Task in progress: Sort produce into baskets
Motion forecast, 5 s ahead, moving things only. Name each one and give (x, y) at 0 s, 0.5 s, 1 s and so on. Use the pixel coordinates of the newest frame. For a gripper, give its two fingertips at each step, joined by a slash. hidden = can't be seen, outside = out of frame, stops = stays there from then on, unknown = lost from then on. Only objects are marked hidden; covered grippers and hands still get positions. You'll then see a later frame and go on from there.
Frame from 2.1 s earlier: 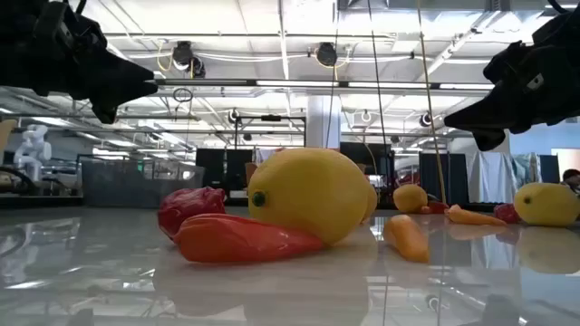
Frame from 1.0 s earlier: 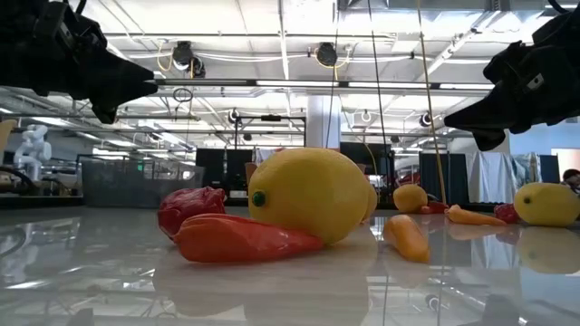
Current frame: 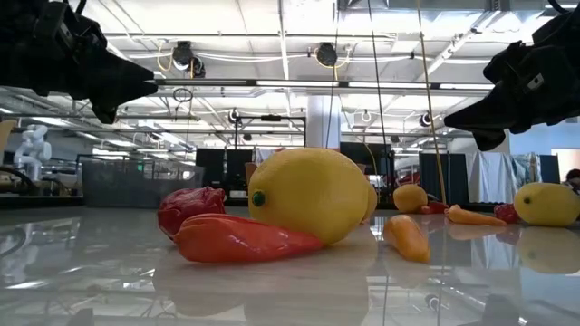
robot's left gripper: (157, 88)/(153, 76) (157, 88)/(153, 76) (157, 88)/(153, 76) (157, 88)/(153, 76) (159, 91)/(157, 80) (167, 68)/(163, 55) (197, 69)/(195, 58) (196, 86)/(196, 78) (192, 93)/(189, 88) (172, 120)/(162, 114) (166, 127)/(152, 122)
robot's right gripper: (443, 124)/(443, 124) (443, 124)/(443, 124) (443, 124)/(443, 124) (442, 121)/(442, 121) (435, 100)/(435, 100) (427, 88)/(424, 94) (414, 77)/(410, 83) (379, 74)/(368, 80) (357, 81)/(352, 102) (336, 136)/(362, 154) (318, 178)/(352, 191)

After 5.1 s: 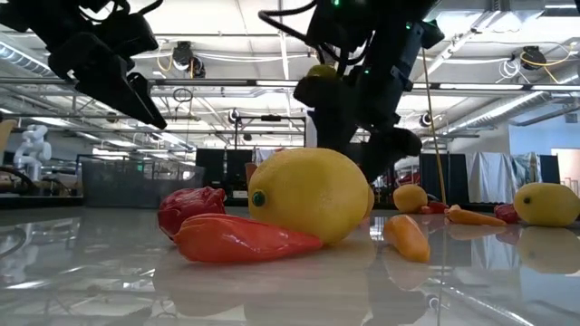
orange fruit: (353, 201) (358, 201) (350, 190) (322, 156) (312, 142) hidden hidden hidden hidden hidden hidden
robot's left gripper: (166, 128)/(152, 123) (161, 137)/(148, 133) (161, 137)/(149, 132) (165, 134)/(153, 128) (166, 132)/(156, 125) (167, 132)/(155, 126) (165, 133)/(154, 127) (164, 134)/(156, 125) (176, 123)/(169, 110) (197, 103)/(193, 85) (213, 113)/(208, 91)
robot's right gripper: (320, 181)/(355, 193) (324, 190)/(358, 199) (329, 208)/(355, 212) (276, 142)/(297, 151) (292, 143)/(310, 144) (301, 150)/(321, 149) (304, 154)/(325, 156) (299, 146)/(321, 158) (342, 128)/(355, 150) (474, 110)/(452, 141) outside

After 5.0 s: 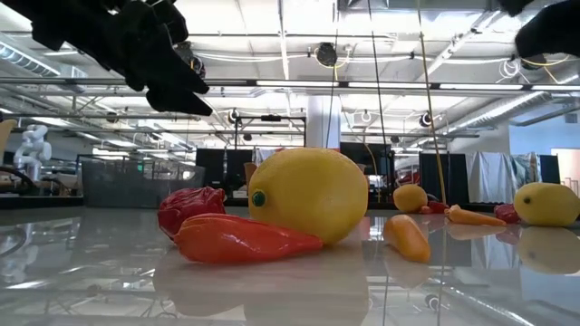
yellow lemon: hidden hidden hidden hidden hidden hidden hidden (306, 101) (290, 119) (293, 124) hidden
robot's left gripper: (213, 113)/(208, 91) (223, 99)/(205, 81) (221, 100)/(203, 84) (221, 101)/(203, 85) (221, 101)/(203, 85) (221, 101)/(203, 85) (220, 102)/(203, 85) (214, 103)/(193, 83) (210, 109)/(187, 90) stops
robot's right gripper: outside outside outside outside outside outside (448, 73)/(410, 74) (288, 104)/(287, 100) (288, 119)/(293, 117) (290, 123)/(299, 124) (289, 123)/(305, 126)

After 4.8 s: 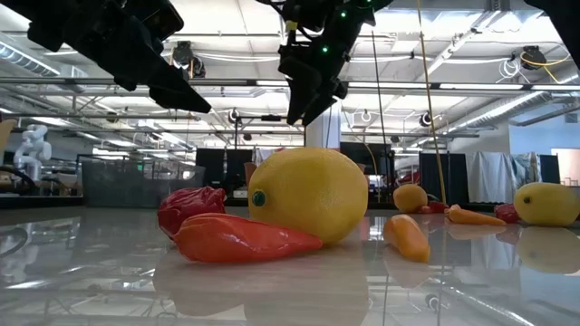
yellow lemon: (308, 197) (308, 197) (308, 197) (308, 197) (308, 197) (308, 197) (309, 196) (311, 192) (301, 156) (257, 70) (276, 110)
robot's left gripper: (210, 109)/(188, 90) (210, 109)/(187, 90) (209, 111)/(186, 93) (209, 111)/(187, 92) (190, 99)/(149, 71) (191, 98)/(151, 72) (192, 99)/(155, 74) (193, 99)/(156, 74) (193, 99)/(159, 76) (193, 99)/(158, 77) (195, 101)/(164, 78)
robot's right gripper: (290, 124)/(303, 125) (296, 123)/(313, 132) (308, 111)/(331, 124) (314, 39)/(316, 75) outside/(286, 12) (326, 94)/(245, 104) (318, 165)/(257, 156) (326, 237)/(264, 209) (312, 176)/(271, 168) (258, 103)/(248, 105) (272, 142)/(272, 140)

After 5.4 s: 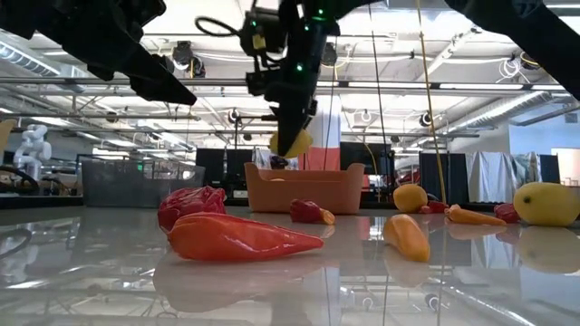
yellow lemon: (291, 142) (304, 150) (310, 153) hidden hidden hidden hidden hidden hidden hidden hidden
yellow lemon: (547, 205) (547, 205) (547, 205) (547, 205) (547, 205) (547, 205) (547, 205) (547, 205) (548, 205) (554, 205) (560, 205)
robot's left gripper: (196, 102)/(169, 79) (204, 115)/(200, 90) (206, 119)/(214, 96) (211, 113)/(222, 91) (213, 114)/(222, 97) (230, 74)/(239, 56) (239, 81)/(246, 69) (247, 95)/(251, 85) stops
robot's right gripper: (284, 154)/(288, 153) (298, 159)/(299, 160) (305, 161)/(305, 162) (296, 160)/(296, 160) (298, 159)/(299, 160) (331, 137)/(333, 141) (369, 131)/(378, 137) (434, 162)/(451, 166) (493, 133)/(489, 141) (571, 167)/(532, 173) (576, 193)/(533, 194)

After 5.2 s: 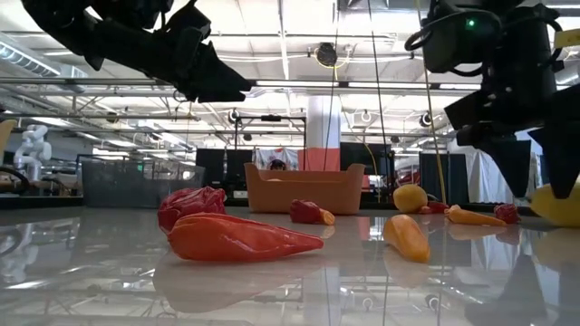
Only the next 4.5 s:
yellow lemon: (562, 205) (569, 205) (570, 206) (570, 206) (570, 206) (571, 205) (572, 205) (522, 174) (396, 129) (320, 130)
robot's left gripper: (246, 97)/(252, 86) (246, 96)/(252, 86) (246, 97)/(252, 86) (246, 97)/(252, 86) (246, 97)/(251, 87) (246, 97)/(251, 87) (246, 97)/(251, 87) (246, 97)/(251, 87) (246, 97)/(252, 87) (236, 114)/(243, 111)
robot's right gripper: (564, 199)/(523, 198) (552, 199)/(540, 198) (521, 200)/(541, 197) (540, 198)/(573, 185) (557, 199)/outside (565, 214)/outside (559, 222)/outside (546, 201)/(574, 197) (353, 118)/(371, 128) (296, 143)/(310, 150)

